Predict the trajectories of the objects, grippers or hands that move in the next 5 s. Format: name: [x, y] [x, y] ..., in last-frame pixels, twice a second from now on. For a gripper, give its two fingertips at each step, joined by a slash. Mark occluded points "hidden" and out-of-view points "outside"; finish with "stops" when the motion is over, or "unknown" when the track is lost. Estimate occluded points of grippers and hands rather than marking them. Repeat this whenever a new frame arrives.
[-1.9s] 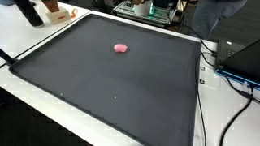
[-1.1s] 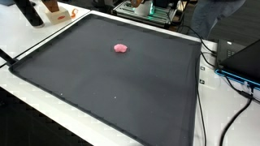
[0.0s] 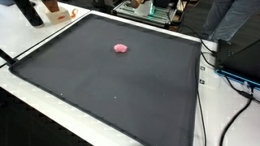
wooden roller: [136, 1] [136, 1] [136, 1] [129, 2] [120, 5] [112, 13] [108, 16] [104, 20] [102, 24] [100, 30] [98, 32]
gripper: outside outside outside outside outside outside [90, 4]/outside [88, 11]/[93, 6] [86, 15]/[91, 10] [83, 18]/[88, 14] [82, 21]/[88, 18]

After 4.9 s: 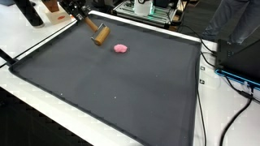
wooden roller: [98, 32] [100, 30] [102, 29] [105, 26] [116, 23] [121, 22] [122, 21] [127, 21] [137, 22] [142, 25] [146, 28]
gripper: [82, 21]/[87, 17] [81, 21]/[87, 18] [83, 17]/[90, 15] [91, 10]/[99, 9] [103, 3]/[114, 3] outside/[125, 0] outside outside/[128, 0] outside/[150, 2] [152, 2]/[160, 8] [155, 8]/[162, 15]

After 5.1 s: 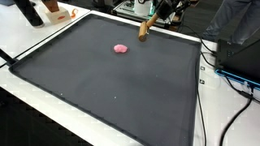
wooden roller: [146, 28] [149, 33] [147, 39] [144, 41] [142, 42] [139, 44] [135, 40] [130, 32] [125, 19] [122, 9] [124, 11]
gripper: [156, 9]/[163, 17] [159, 16]/[166, 24] [157, 23]/[164, 30] [154, 26]/[160, 33] [151, 26]/[158, 33] [146, 26]/[154, 33] [137, 20]/[146, 26] [125, 9]/[136, 14] outside outside outside

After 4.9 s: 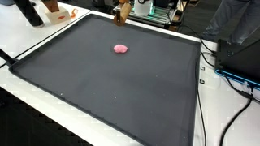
wooden roller: [123, 9] [126, 16] [128, 25] [129, 33] [128, 39] [127, 43] [126, 44] [124, 45] [122, 45] [120, 45] [118, 45]
gripper: outside outside [120, 6]/[132, 5] [119, 15]/[130, 13] [119, 22]/[129, 21] [119, 28]/[129, 27] [119, 30]/[128, 29] [117, 30]/[127, 30] [115, 30]/[125, 30] [113, 30]/[123, 31] [111, 30]/[121, 31]

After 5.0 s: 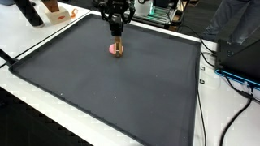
wooden roller: [118, 45] [114, 45] [111, 45] [109, 44] [113, 43] [117, 44] [115, 44] [114, 45] [114, 47] [115, 49] [116, 53]
pink dough: [116, 49] [114, 49] [112, 48] [111, 47] [115, 47] [117, 48] [116, 48] [115, 49] [115, 50] [116, 52] [117, 55]
gripper: [111, 30]/[121, 31] [107, 30]/[117, 31] [98, 29]/[108, 31] [93, 30]/[103, 31] [101, 29]/[111, 28] [105, 30]/[115, 29] [104, 31]/[114, 30] [103, 33]/[113, 32] [102, 34]/[112, 33] [103, 36]/[113, 35] [104, 38]/[114, 38]

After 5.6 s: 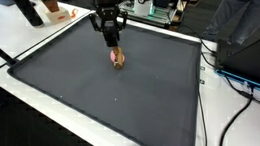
wooden roller: [117, 56] [120, 63] [122, 65] [119, 57] [114, 44] [109, 30] [110, 28] [111, 26] [109, 26] [101, 29] [97, 31]
pink dough: [117, 57] [118, 62] [118, 66] stops
gripper: [107, 41]/[118, 41] [110, 47]/[122, 47] [111, 50]/[123, 49] [105, 47]/[117, 46] [99, 33]/[113, 32] [91, 1]/[108, 2] outside outside outside [76, 8]/[89, 4] [70, 16]/[81, 11]

